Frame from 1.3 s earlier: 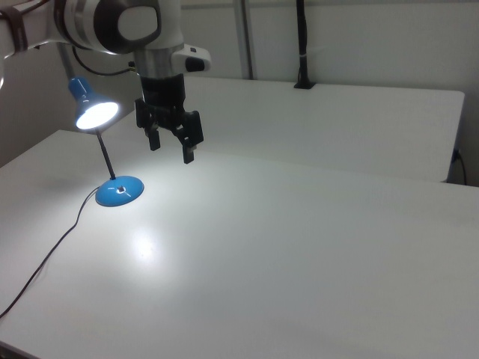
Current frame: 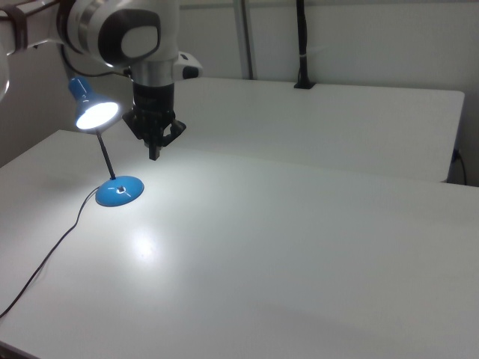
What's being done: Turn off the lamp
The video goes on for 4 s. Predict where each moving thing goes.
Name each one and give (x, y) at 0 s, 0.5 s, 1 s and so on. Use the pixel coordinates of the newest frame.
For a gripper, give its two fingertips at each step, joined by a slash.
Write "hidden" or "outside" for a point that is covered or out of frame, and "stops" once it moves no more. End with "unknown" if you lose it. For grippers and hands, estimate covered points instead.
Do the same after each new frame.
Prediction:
gripper: (156, 158)/(156, 158) (136, 169)/(136, 169) (122, 179)/(121, 179) (124, 186)/(124, 186) (122, 188)/(121, 188) (122, 190)/(122, 190) (138, 181)/(138, 181) (163, 169)/(162, 169) (184, 163)/(156, 154)

